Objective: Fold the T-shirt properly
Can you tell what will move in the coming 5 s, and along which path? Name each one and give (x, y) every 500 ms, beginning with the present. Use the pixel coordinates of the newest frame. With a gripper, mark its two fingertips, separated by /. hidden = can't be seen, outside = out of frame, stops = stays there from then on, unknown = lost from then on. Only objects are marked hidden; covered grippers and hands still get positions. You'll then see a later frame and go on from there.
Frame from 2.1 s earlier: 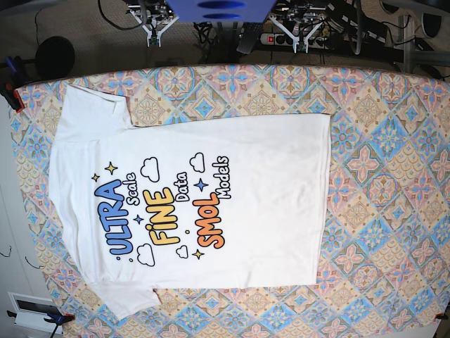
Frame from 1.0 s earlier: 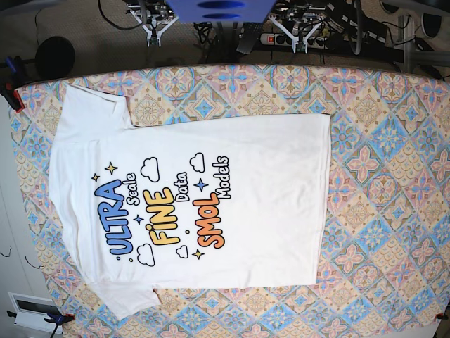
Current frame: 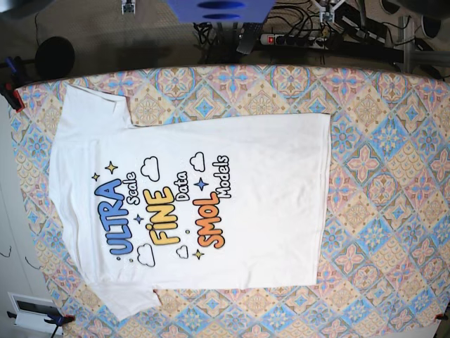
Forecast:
robot's left gripper: outside (344, 10)/(343, 9) (337, 72)/(331, 71) (329, 100)/(309, 104) (330, 114)/(315, 125) (312, 120)/(305, 126) (309, 118)/(308, 119) (310, 118)/(309, 119) (312, 119)/(312, 119) (312, 118)/(311, 118) (312, 114)/(311, 115)
robot's right gripper: outside outside (70, 37)/(70, 37) (94, 55)/(94, 55) (95, 58)/(95, 58) (95, 58)/(95, 58) (100, 94)/(86, 92) (72, 105)/(55, 94) (85, 99)/(70, 89) (87, 100)/(73, 93) (80, 88)/(79, 88)

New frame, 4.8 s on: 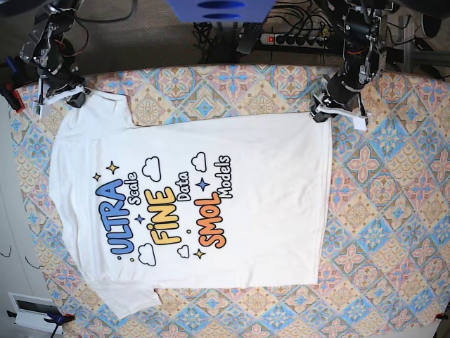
white printed T-shirt: (188, 203) (181, 179) (183, 162) (187, 162) (188, 178) (188, 186) stops
robot's left gripper: (312, 117)/(311, 117) (312, 98)/(311, 98) (315, 68)/(314, 68) (322, 78)/(321, 79) (324, 128)/(323, 129) (328, 143)/(327, 144) (329, 133)/(316, 142) (329, 116)/(316, 124) (318, 115)/(306, 125) (304, 118)/(303, 119) (305, 118)/(304, 118)
robot's right gripper: (88, 95)/(86, 94) (74, 72)/(73, 71) (70, 56)/(69, 55) (68, 72)/(66, 72) (64, 127)/(63, 127) (77, 141)/(76, 141) (93, 135)/(82, 128) (84, 128)/(74, 119) (85, 124)/(74, 116) (90, 137)/(80, 129) (82, 133)/(75, 124)

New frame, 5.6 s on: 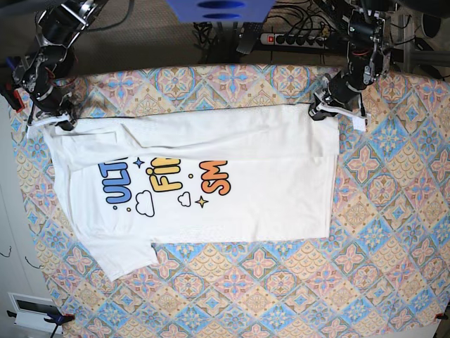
white printed T-shirt: (186, 182) (185, 166) (184, 150) stops
robot's left gripper: (312, 112)/(311, 112) (318, 86)/(317, 87) (317, 77)/(317, 77) (320, 76)/(312, 81) (329, 69)/(319, 75) (365, 96)/(352, 103) (368, 152)/(353, 158) (358, 179)/(343, 185) (342, 186)/(326, 190) (323, 194)/(307, 198) (306, 192)/(305, 192)
robot's right gripper: (78, 117)/(77, 116) (69, 87)/(68, 86) (71, 86)/(70, 86) (75, 87)/(66, 82) (58, 81)/(48, 75) (50, 97)/(38, 93) (55, 146)/(43, 141) (84, 177)/(72, 174) (77, 182)/(66, 177) stops

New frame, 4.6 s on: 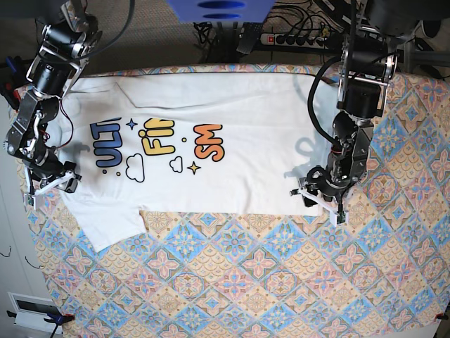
white printed T-shirt: (183, 149) (186, 148) (197, 145) (211, 144) (212, 144) (212, 144) (212, 144) (209, 156) (207, 149) (206, 137) (205, 129)
robot's left gripper: (323, 194)/(306, 198) (307, 192)/(306, 192) (332, 174)/(331, 174) (348, 173)/(347, 173) (348, 172)/(346, 173) (347, 173)/(346, 173) (347, 174)/(346, 174) (345, 195)/(344, 195) (342, 170)/(341, 170) (354, 151)/(352, 151) (356, 134)/(355, 134)
robot's right gripper: (77, 181)/(66, 176) (78, 180)/(66, 176) (83, 186)/(70, 184) (93, 198)/(81, 198) (95, 197)/(79, 198) (98, 186)/(82, 185) (92, 187)/(90, 187) (89, 186)/(88, 186) (80, 181)/(79, 182) (70, 173)/(68, 173) (68, 159)/(67, 160)

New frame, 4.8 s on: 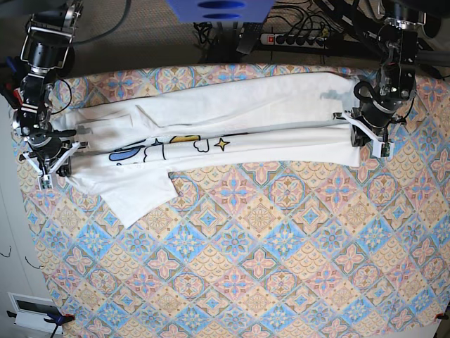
white printed T-shirt: (205, 130) (204, 127) (196, 127) stops
robot's left gripper: (357, 142)/(356, 142) (351, 129)/(349, 129) (347, 119)/(334, 118) (347, 119)/(335, 117) (348, 119)/(336, 118) (349, 119)/(337, 119) (347, 118)/(335, 118) (347, 118)/(335, 118) (347, 115)/(335, 115) (347, 116)/(334, 116) (353, 119)/(341, 118)
robot's right gripper: (68, 166)/(66, 166) (73, 150)/(63, 151) (58, 165)/(43, 166) (64, 156)/(48, 158) (84, 196)/(68, 199) (107, 199)/(92, 203) (110, 191)/(96, 194) (115, 189)/(101, 191) (128, 188)/(122, 190) (139, 185)/(138, 185) (143, 176)/(142, 177)

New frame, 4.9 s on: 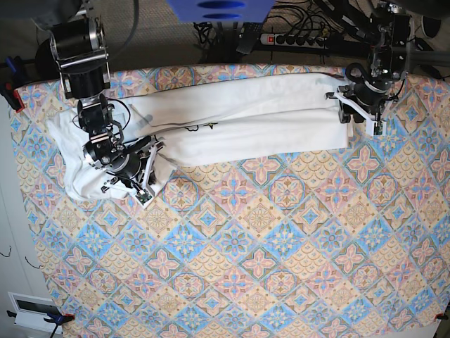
white printed T-shirt: (198, 128) (198, 128) (198, 128) (198, 128) (198, 128) (196, 126) (195, 124) (196, 121) stops
robot's left gripper: (353, 119)/(341, 119) (353, 119)/(341, 119) (353, 119)/(341, 119) (353, 119)/(341, 119) (350, 119)/(339, 120) (350, 117)/(339, 118) (351, 118)/(339, 118) (350, 118)/(339, 119) (350, 118)/(339, 118) (362, 122)/(343, 121) (361, 125)/(338, 126)
robot's right gripper: (148, 174)/(147, 175) (134, 192)/(123, 198) (132, 198)/(106, 207) (123, 193)/(98, 199) (120, 190)/(114, 191) (109, 202)/(108, 203) (87, 180)/(85, 180) (86, 149)/(84, 150) (83, 127)/(78, 130) (75, 138)/(59, 144) (80, 139)/(64, 145)

